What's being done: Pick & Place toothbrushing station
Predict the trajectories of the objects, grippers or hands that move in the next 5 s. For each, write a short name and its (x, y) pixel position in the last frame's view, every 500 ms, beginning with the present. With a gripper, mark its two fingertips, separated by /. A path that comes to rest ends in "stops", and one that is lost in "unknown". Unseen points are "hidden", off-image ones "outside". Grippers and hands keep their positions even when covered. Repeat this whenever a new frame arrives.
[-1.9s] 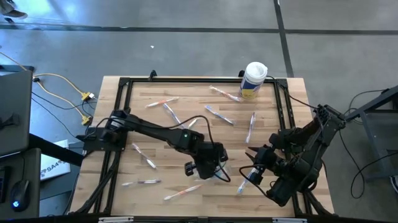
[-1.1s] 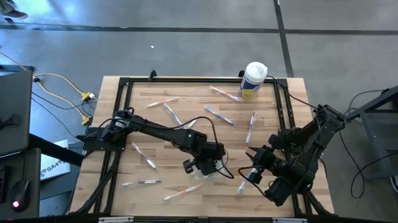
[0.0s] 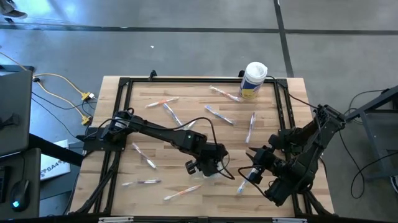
wrapped light blue toothbrush: (247, 180) (247, 180) (247, 180) (247, 180) (247, 180) (247, 180) (246, 180) (242, 179) (244, 175) (248, 169) (248, 163)
robot's left gripper: (216, 164)/(210, 167) (219, 162)/(213, 167) (189, 151)/(187, 158) (176, 142)/(175, 149) (174, 143)/(173, 150) (177, 147)/(177, 153) (177, 147)/(177, 153) (177, 147)/(177, 153) (177, 146)/(177, 153) (178, 145)/(177, 152) (182, 150)/(181, 157)
robot's right gripper: (247, 151)/(249, 147) (247, 152)/(249, 147) (256, 165)/(257, 161) (252, 177)/(252, 173) (249, 179)/(248, 175) (251, 179)/(249, 175) (251, 176)/(249, 173) (249, 176)/(248, 175) (252, 173)/(252, 172) (258, 166)/(257, 166) (252, 161)/(252, 161)

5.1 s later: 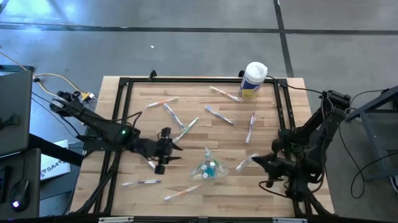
wrapped light blue toothbrush: (248, 162) (237, 166) (227, 170) (215, 167) (204, 164) (203, 163) stops
robot's left gripper: (183, 150)/(182, 158) (187, 155)/(185, 163) (187, 158)/(186, 166) (190, 161)/(188, 169) (198, 159)/(197, 167) (201, 156)/(200, 165) (201, 160)/(199, 168) (204, 154)/(203, 162) (209, 156)/(208, 164) (209, 158)/(208, 165) (208, 163)/(207, 164)
robot's right gripper: (252, 157)/(252, 157) (252, 151)/(253, 151) (235, 162)/(235, 162) (213, 169)/(213, 169) (208, 159)/(208, 159) (208, 157)/(208, 157) stops

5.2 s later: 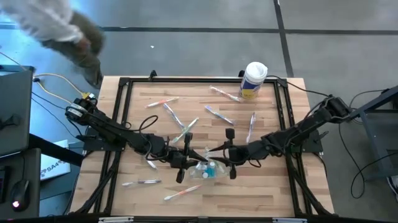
wrapped light blue toothbrush: (200, 164) (185, 179) (186, 172) (188, 165) (192, 164) stops
robot's left gripper: (208, 164)/(207, 165) (192, 179)/(192, 180) (194, 169)/(194, 170) (192, 165)/(192, 166) (196, 165)/(196, 166) (199, 165)/(199, 166) (197, 163)/(197, 163) (198, 161)/(198, 162) (198, 157)/(198, 162) stops
robot's right gripper: (209, 158)/(209, 152) (222, 159)/(225, 148) (228, 162)/(231, 150) (228, 162)/(231, 150) (227, 158)/(230, 146) stops

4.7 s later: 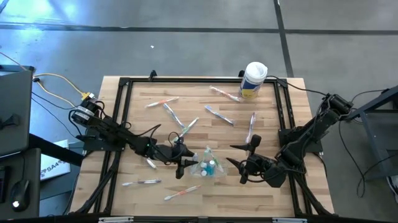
robot's left gripper: (198, 157)/(198, 163) (198, 157)/(198, 163) (198, 154)/(198, 163) (200, 152)/(200, 165) (200, 153)/(198, 166) (193, 151)/(189, 166) (181, 130)/(184, 143) (180, 130)/(182, 143) stops
robot's right gripper: (227, 157)/(230, 146) (227, 157)/(230, 146) (227, 157)/(230, 146) (227, 157)/(230, 146) (229, 158)/(232, 147) (251, 148)/(253, 137) (253, 127)/(259, 120) (247, 123)/(251, 115) (252, 130)/(255, 121) (258, 127)/(257, 118) (255, 130)/(251, 122)

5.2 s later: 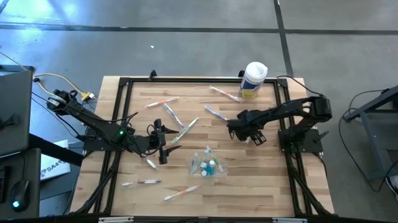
wrapped purple toothbrush: (251, 128) (250, 130) hidden hidden hidden (244, 149) (237, 153) (230, 158) (224, 161) stops
robot's left gripper: (179, 132)/(181, 146) (180, 139)/(180, 153) stops
robot's right gripper: (254, 132)/(250, 125) (254, 133)/(253, 131) (256, 130)/(256, 130) (252, 133)/(252, 132) (237, 137)/(238, 137) (240, 149)/(240, 149) (234, 163)/(234, 162) (224, 166)/(224, 165) (222, 161)/(222, 160) stops

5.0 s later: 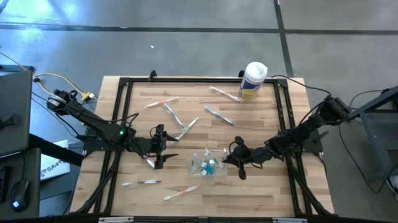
robot's left gripper: (179, 141)/(179, 154) (179, 141)/(179, 154) (179, 141)/(179, 154) (179, 141)/(179, 154) (179, 141)/(179, 154) (168, 141)/(170, 153) (150, 150)/(152, 161) (146, 143)/(147, 155) (143, 152)/(144, 163) (142, 150)/(141, 161) (141, 150)/(140, 161)
robot's right gripper: (222, 161)/(222, 160) (223, 161)/(223, 159) (223, 165)/(223, 158) (223, 166)/(223, 157) (230, 164)/(229, 155) (234, 163)/(233, 154) (237, 168)/(235, 159) stops

